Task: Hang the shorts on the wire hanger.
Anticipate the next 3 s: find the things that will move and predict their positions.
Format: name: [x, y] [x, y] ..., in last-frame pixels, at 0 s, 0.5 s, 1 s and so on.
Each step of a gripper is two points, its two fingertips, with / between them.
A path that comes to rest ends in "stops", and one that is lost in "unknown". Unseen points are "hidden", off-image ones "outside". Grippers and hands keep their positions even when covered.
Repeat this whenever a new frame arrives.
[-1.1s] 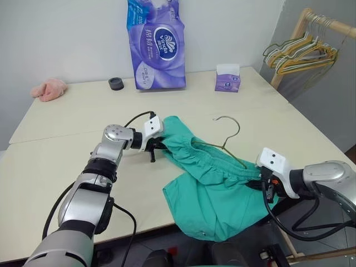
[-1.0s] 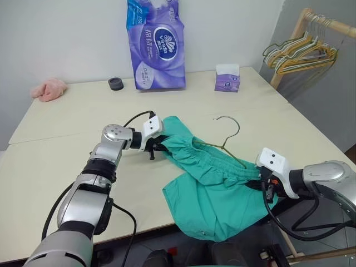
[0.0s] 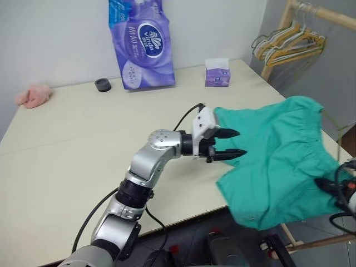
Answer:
green shorts: [281, 164] [332, 146] [344, 151] [349, 158] [349, 157] [349, 157] [352, 161]
left gripper: [240, 133]/[248, 152] [281, 111]/[289, 135] [300, 111]/[306, 139] [316, 110]/[322, 140] [320, 113]/[326, 144] [269, 114]/[280, 136] [166, 118]/[188, 122]
right gripper: [314, 180]/[317, 178] outside outside outside outside outside [241, 112]/[268, 100]

